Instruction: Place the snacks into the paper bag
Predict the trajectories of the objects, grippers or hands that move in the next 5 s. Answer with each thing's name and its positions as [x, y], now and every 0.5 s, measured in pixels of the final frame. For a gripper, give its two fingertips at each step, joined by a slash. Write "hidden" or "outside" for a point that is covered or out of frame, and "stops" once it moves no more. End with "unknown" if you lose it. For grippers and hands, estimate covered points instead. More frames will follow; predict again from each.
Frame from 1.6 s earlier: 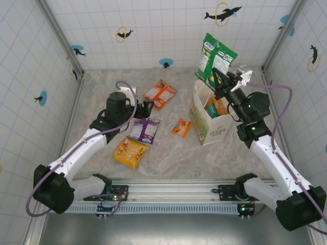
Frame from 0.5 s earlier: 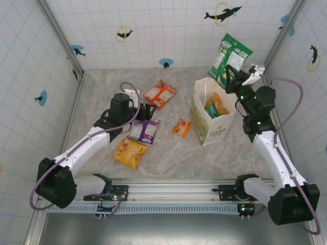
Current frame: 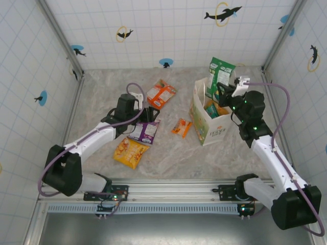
small orange snack packet: [181, 128] [181, 128] [181, 128] [181, 128] [182, 128] [183, 129] [184, 130] [181, 122] [180, 109] [183, 109] [186, 110]
robot's left gripper: [149, 111]/[159, 112] [151, 114]/[161, 114] [162, 119]/[172, 118] [169, 126]/[177, 125] [172, 130]/[177, 129] [176, 130]/[181, 129] [179, 130]/[181, 130] [177, 123]/[178, 123] [175, 110]/[175, 110] [176, 110]/[176, 110] [179, 112]/[179, 112]
robot's right gripper: [218, 83]/[221, 83] [216, 86]/[223, 85] [218, 103]/[225, 102] [217, 112]/[224, 111] [217, 112]/[223, 111] [217, 113]/[223, 112] [217, 113]/[224, 112] [222, 111]/[228, 110] [216, 110]/[222, 108] [206, 108]/[210, 105] [194, 116]/[196, 111]

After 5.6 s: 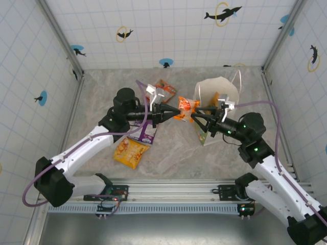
small orange snack packet: [186, 110] [187, 110] [188, 110] [188, 110] [189, 109] [193, 104] [204, 90] [215, 84] [209, 106] [207, 111] [207, 111]
robot's left gripper: [180, 112]/[180, 112] [180, 112]/[180, 112] [181, 112]/[181, 112] [181, 111]/[181, 111] [181, 110]/[181, 111] [178, 103]/[181, 111] [173, 98]/[179, 106] [168, 96]/[177, 103] [166, 97]/[175, 101] [149, 95]/[159, 93] [137, 104]/[143, 98]
robot's right gripper: [192, 115]/[195, 110] [194, 116]/[198, 111] [192, 116]/[194, 111] [191, 114]/[193, 111] [192, 113]/[193, 111] [195, 111]/[196, 110] [207, 93]/[209, 92] [219, 86]/[221, 85] [220, 88]/[226, 87] [218, 93]/[224, 91] [217, 99]/[223, 98]

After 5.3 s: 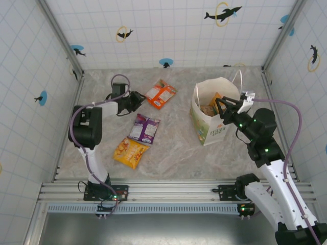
large red-orange snack bag: [160, 94] [160, 94] [164, 93] [163, 91] [157, 85] [157, 87] [159, 93] [164, 94] stops
robot's left gripper: [141, 103]/[146, 98] [145, 100]/[148, 94] [150, 95]/[152, 92] [152, 89]/[152, 89] [154, 77]/[154, 77] [155, 82]/[155, 82] [149, 86]/[149, 86] [152, 86]/[152, 86] stops
robot's right gripper: [216, 99]/[222, 98] [216, 101]/[222, 100] [216, 101]/[222, 100] [216, 101]/[223, 99] [219, 96]/[226, 94] [214, 97]/[221, 94] [200, 101]/[206, 94] [188, 107]/[196, 95] [182, 107]/[189, 95] [174, 107]/[180, 96] [171, 103]/[175, 94]

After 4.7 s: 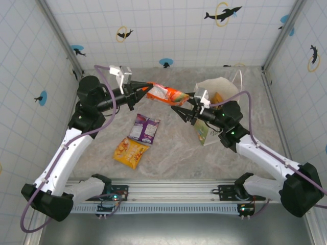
large red-orange snack bag: [167, 94] [166, 94] [167, 93] [183, 81] [213, 73] [225, 75] [225, 85] [225, 85] [226, 87] [216, 101] [210, 109]
robot's left gripper: [153, 85]/[153, 85] [153, 85]/[153, 85] [151, 82]/[153, 85] [143, 79]/[152, 86] [140, 79]/[151, 83] [140, 80]/[151, 84] [140, 80]/[151, 84] [140, 80]/[151, 84] [140, 81]/[151, 85] [140, 82]/[151, 85] [142, 85]/[153, 87]
robot's right gripper: [172, 106]/[178, 95] [172, 101]/[174, 96] [174, 99]/[176, 97] [189, 91]/[191, 89] [222, 81]/[225, 80] [226, 90]/[229, 90] [227, 94]/[229, 94] [227, 94]/[229, 94] [227, 97]/[230, 97] [224, 98]/[229, 98] [223, 94]/[230, 93]

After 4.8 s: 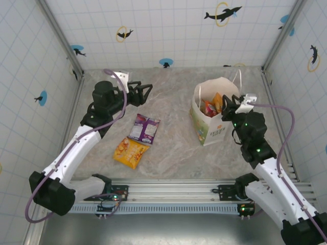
purple snack bag: [144, 129] [144, 129] [144, 129] [144, 129] [145, 129] [149, 127] [151, 126] [149, 123] [142, 117] [139, 113] [140, 113]
robot's left gripper: [141, 83]/[152, 86] [142, 93]/[152, 93] [127, 118]/[136, 113] [126, 133]/[134, 127] [129, 138]/[136, 133] [134, 135]/[140, 132] [137, 134]/[141, 132] [139, 130]/[139, 130] [138, 119]/[138, 119] [136, 108]/[136, 108] [135, 107]/[135, 107]
robot's right gripper: [224, 96]/[232, 96] [211, 99]/[218, 97] [187, 119]/[193, 115] [184, 122]/[190, 117] [184, 123]/[191, 118] [187, 123]/[193, 118] [187, 123]/[194, 118] [187, 123]/[194, 118] [187, 123]/[193, 118] [174, 122]/[181, 116] [152, 124]/[160, 115]

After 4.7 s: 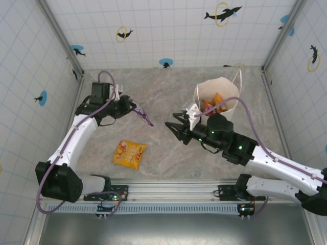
purple snack bag: [141, 112] [140, 113] [140, 114] [139, 115] [146, 107] [161, 93] [184, 78] [216, 69] [220, 86] [216, 93] [215, 93]
robot's left gripper: [136, 106]/[136, 106] [136, 107]/[136, 107] [135, 107]/[135, 107] [136, 107]/[136, 107] [133, 108]/[138, 104] [122, 109]/[132, 102] [123, 114]/[133, 108] [125, 112]/[134, 106] [127, 113]/[136, 107] stops
robot's right gripper: [167, 123]/[173, 116] [144, 123]/[153, 113] [139, 121]/[149, 112] [139, 120]/[144, 116] [141, 117]/[142, 116] [155, 107]/[157, 106] [191, 77]/[192, 77] [220, 77]/[222, 76] [221, 94]/[223, 94] [216, 95]/[218, 95] [216, 93]/[217, 93]

